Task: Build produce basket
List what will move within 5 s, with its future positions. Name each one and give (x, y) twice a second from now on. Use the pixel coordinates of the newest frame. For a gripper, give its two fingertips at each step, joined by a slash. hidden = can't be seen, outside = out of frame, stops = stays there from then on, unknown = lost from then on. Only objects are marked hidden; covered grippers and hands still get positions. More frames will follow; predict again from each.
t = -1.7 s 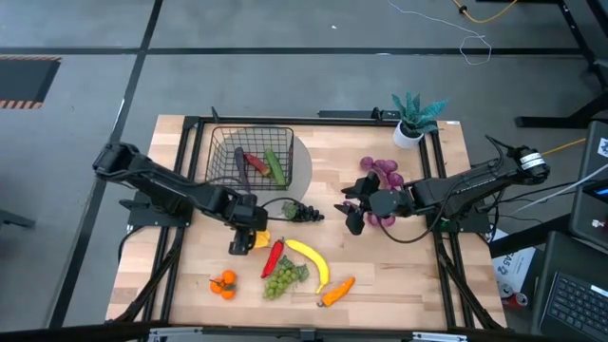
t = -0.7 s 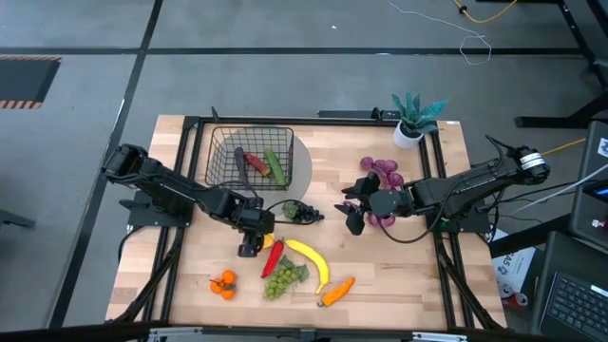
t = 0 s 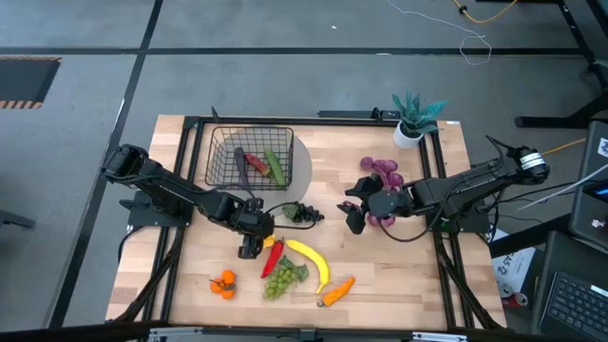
yellow starfruit: (262, 238) (267, 232) (272, 226) (273, 215) (258, 186) (243, 157) (248, 147) (257, 150) stops
robot's left gripper: (265, 227)/(263, 239) (265, 228)/(265, 233) (267, 234)/(267, 234) (275, 209)/(275, 209) (237, 144)/(237, 144) (232, 145)/(233, 145) (235, 142)/(238, 147) (242, 159)/(247, 167) (244, 203)/(245, 211) (232, 231)/(232, 240) (223, 256)/(222, 267)
robot's right gripper: (338, 206)/(345, 194) (338, 206)/(345, 194) (338, 207)/(345, 194) (337, 211)/(344, 198) (337, 210)/(345, 197) (337, 210)/(344, 197) (337, 210)/(344, 197) (337, 208)/(344, 195) (338, 212)/(344, 198) (338, 216)/(343, 202) (339, 222)/(343, 208)

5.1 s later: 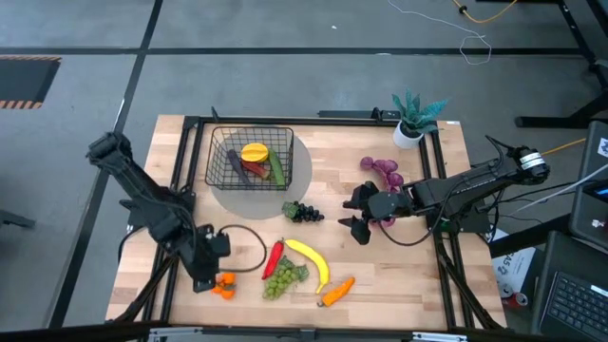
cluster of small oranges: (224, 284) (224, 284) (224, 284) (224, 284) (224, 284) hidden hidden (227, 276) (239, 242) (249, 190) (244, 154)
robot's left gripper: (219, 262)/(219, 272) (214, 272)/(215, 282) (220, 277)/(220, 287) (220, 278)/(221, 288) (221, 277)/(222, 287) (219, 278)/(220, 289) (219, 280)/(220, 287) (221, 286)/(221, 286) (234, 250)/(234, 250) (245, 174)/(245, 174) (244, 140)/(244, 140)

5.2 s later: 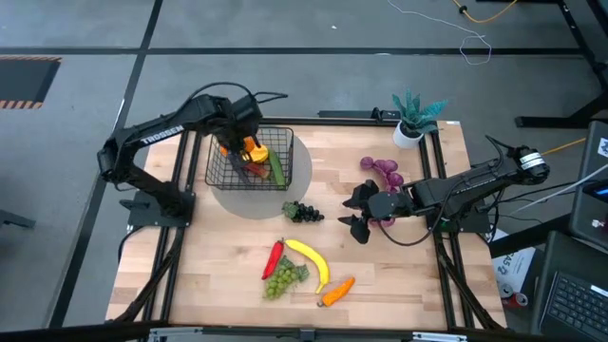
cluster of small oranges: (237, 147) (235, 174) stops
robot's left gripper: (239, 147)/(240, 148) (236, 157)/(239, 165) (224, 161)/(228, 169) (225, 188)/(226, 197) (233, 201)/(234, 210) (256, 211)/(254, 220) stops
robot's right gripper: (338, 220)/(343, 206) (338, 219)/(344, 206) (340, 225)/(344, 211) (342, 225)/(346, 211) (342, 226)/(346, 213) (339, 224)/(343, 211) (337, 213)/(343, 199) (334, 212)/(340, 198) (311, 230)/(315, 214) (313, 253)/(319, 238) (316, 265)/(324, 251)

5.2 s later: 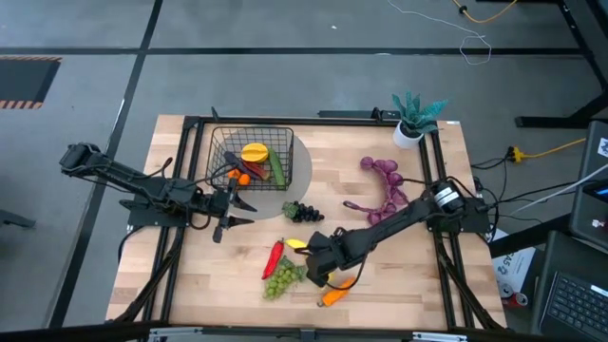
yellow banana: (314, 258) (316, 251) (317, 243) (301, 198) (281, 144) (267, 115) (263, 121) (263, 124) (258, 131) (257, 148) (259, 167)
robot's left gripper: (257, 211)/(254, 220) (257, 211)/(254, 221) (256, 212)/(254, 221) (256, 212)/(254, 221) (256, 213)/(253, 223) (251, 219)/(248, 228) (248, 222)/(243, 231) (246, 213)/(243, 222) (241, 206)/(238, 216) stops
robot's right gripper: (317, 265)/(325, 252) (317, 261)/(326, 250) (323, 250)/(327, 244) (307, 174)/(313, 168) (292, 138)/(297, 132) (269, 120)/(273, 113) (268, 128)/(271, 121) (268, 129)/(272, 121) (263, 135)/(266, 127) (257, 140)/(261, 128) (273, 132)/(279, 117)

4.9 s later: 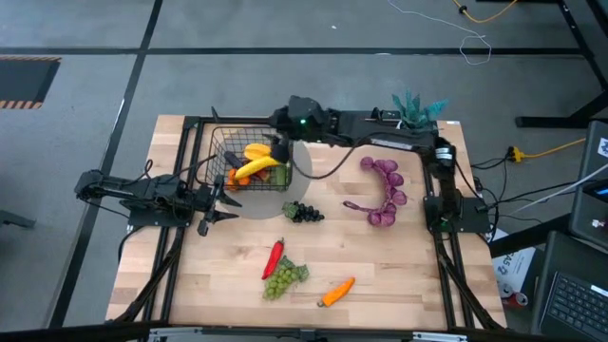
long orange pepper: (336, 293) (336, 293) (336, 293) (336, 293) (336, 293) (336, 293) (336, 293) (336, 293) (336, 293) (334, 286) (322, 244)
robot's right gripper: (263, 134)/(269, 119) (321, 143)/(327, 129) (352, 147)/(360, 133) (371, 164)/(377, 150) (342, 194)/(348, 181) (329, 219)/(330, 206) (340, 267)/(339, 252) (338, 293)/(334, 278) (340, 303)/(336, 288) (336, 291)/(335, 285) (309, 248)/(310, 243)

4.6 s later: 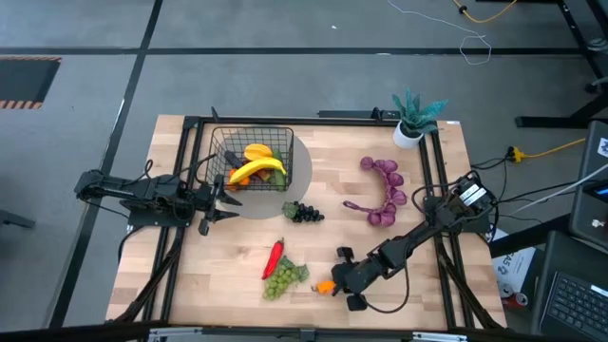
long orange pepper: (333, 284) (319, 234) (305, 184) (281, 158) (267, 147) (265, 155) (268, 183) stops
robot's right gripper: (333, 287)/(332, 282) (306, 230)/(308, 225) (304, 181)/(307, 178) (278, 154)/(280, 150) (261, 149)/(263, 146) (257, 158)/(259, 150) (256, 164)/(259, 150) (271, 184)/(266, 173) (284, 208)/(287, 193) (298, 233)/(304, 219) (293, 247)/(295, 231)

